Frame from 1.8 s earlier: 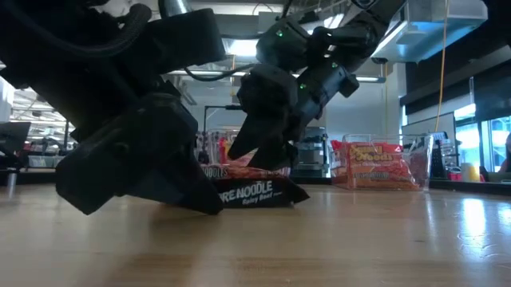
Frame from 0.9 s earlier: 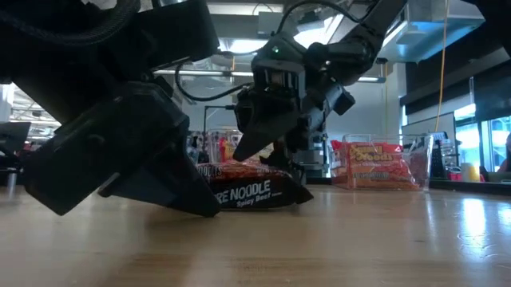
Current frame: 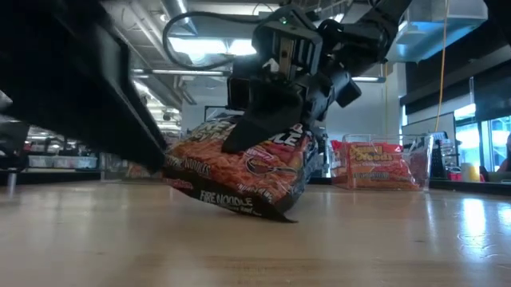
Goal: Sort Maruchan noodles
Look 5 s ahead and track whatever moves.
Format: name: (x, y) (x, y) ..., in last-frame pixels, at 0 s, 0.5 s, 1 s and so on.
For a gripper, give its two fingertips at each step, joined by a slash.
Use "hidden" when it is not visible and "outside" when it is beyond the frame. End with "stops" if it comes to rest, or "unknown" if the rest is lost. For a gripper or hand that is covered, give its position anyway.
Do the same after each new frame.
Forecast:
black Fire Noodle packet: (240, 167) (238, 131) (241, 124) (237, 121) (232, 113) (224, 101) (221, 96) (226, 78) (240, 42) (257, 10) (267, 0)
robot's left gripper: (174, 158)/(172, 171) (109, 103)/(105, 99) (151, 102)/(149, 90) (181, 93)/(183, 81) (191, 82)/(192, 56) (205, 100)/(209, 73) (208, 94)/(208, 79) (209, 79)/(206, 67) (228, 46)/(226, 31) (245, 5)/outside outside
robot's right gripper: (227, 153)/(228, 170) (225, 120)/(225, 134) (235, 127)/(233, 134) (231, 124)/(230, 131) (220, 112)/(220, 120) (211, 95)/(210, 106) (212, 94)/(210, 105) (292, 48)/(281, 70) (329, 48)/(314, 71) (314, 23)/(300, 56) outside/(272, 26)

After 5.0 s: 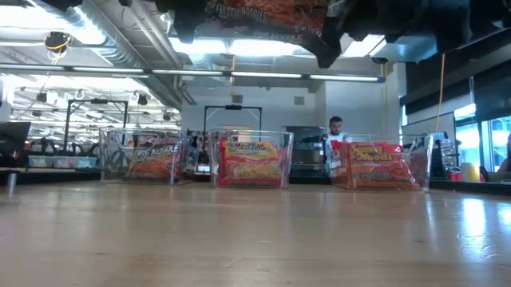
black Fire Noodle packet: (267, 0) (266, 0) (274, 33) (254, 61) (255, 66) (255, 70) (243, 69) (188, 53) (161, 49) (158, 87) (157, 116)
robot's left gripper: outside outside outside (246, 17)/outside (263, 62)/(268, 26) (263, 77)/(267, 55) (251, 76)/(253, 65) (197, 51)/(193, 42) (167, 47)/(165, 44) (162, 93)/(161, 93) (163, 136)/(162, 135)
robot's right gripper: outside/(272, 26) outside/(262, 11) (269, 46)/(267, 56) (251, 73)/(249, 84) (250, 77)/(249, 87) (251, 76)/(249, 88) (266, 54)/(259, 83) (303, 38)/(287, 62) (289, 55)/(280, 75) (288, 65)/(280, 85) (285, 93)/(279, 108)

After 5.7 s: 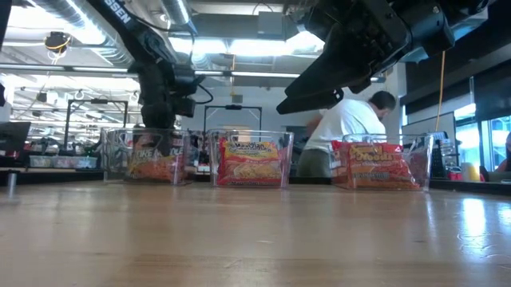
robot's left gripper: (168, 157)/(167, 156) (163, 154)/(163, 154) (179, 114)/(180, 114) (211, 81)/(213, 78) (224, 28)/(224, 28) (193, 35)/(193, 35) (160, 54)/(160, 54) (142, 62)/(142, 62) (131, 61)/(131, 61) (132, 70)/(132, 69) (132, 70)/(132, 69)
robot's right gripper: (285, 96)/(280, 111) (285, 96)/(280, 111) (285, 96)/(280, 111) (298, 77)/(293, 94) (337, 64)/(336, 66) (363, 48)/(362, 50) (381, 58)/(380, 59) (395, 67)/(394, 68) (409, 70)/(408, 72) (419, 62)/(418, 64) (420, 62)/(418, 64)

